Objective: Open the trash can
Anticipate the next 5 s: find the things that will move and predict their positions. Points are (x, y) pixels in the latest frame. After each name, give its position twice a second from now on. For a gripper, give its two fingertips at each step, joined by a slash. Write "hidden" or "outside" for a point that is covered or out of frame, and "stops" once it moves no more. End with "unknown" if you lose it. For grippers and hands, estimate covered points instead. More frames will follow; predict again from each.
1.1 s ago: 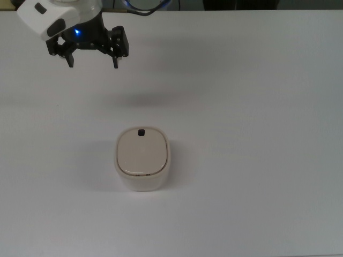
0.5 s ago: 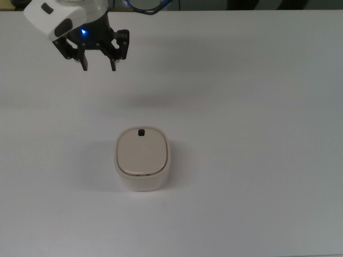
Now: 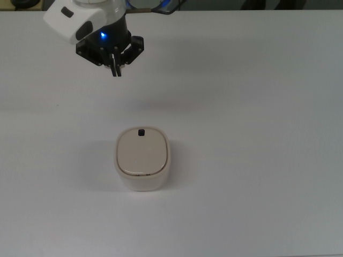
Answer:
black robot gripper: (115, 76)/(120, 76) (125, 103)/(129, 103) (135, 125)/(138, 125) (138, 136)/(141, 135) (142, 141)/(145, 141) (126, 115)/(135, 115) (103, 90)/(132, 89) (90, 81)/(133, 80) (89, 81)/(134, 79) (91, 81)/(136, 80) (92, 82)/(137, 80)

